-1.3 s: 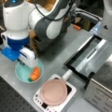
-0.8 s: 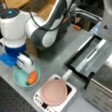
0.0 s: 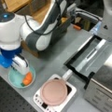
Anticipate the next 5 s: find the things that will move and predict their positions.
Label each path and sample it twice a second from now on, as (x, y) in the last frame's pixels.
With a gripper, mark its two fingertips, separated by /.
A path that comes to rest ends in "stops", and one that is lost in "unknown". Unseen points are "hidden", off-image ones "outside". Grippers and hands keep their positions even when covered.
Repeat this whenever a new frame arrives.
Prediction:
teal bowl: (22, 76) (22, 77) (23, 79) (22, 77) stops
orange toy carrot: (27, 79) (27, 80) (28, 82) (21, 78) (21, 77) (20, 77) (22, 78) stops
gripper: (14, 68)/(15, 69) (14, 69)/(15, 69) (15, 70)/(15, 70) (12, 67)/(18, 72) (10, 66)/(20, 74) (10, 65)/(20, 74) (8, 58)/(18, 67) (11, 54)/(21, 63) (14, 51)/(24, 61) (23, 47)/(33, 57) (39, 43)/(50, 52)

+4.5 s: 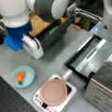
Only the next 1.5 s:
gripper: (23, 47)/(33, 57) (39, 43)/(50, 52) (52, 36)/(64, 44) (58, 34)/(70, 42)

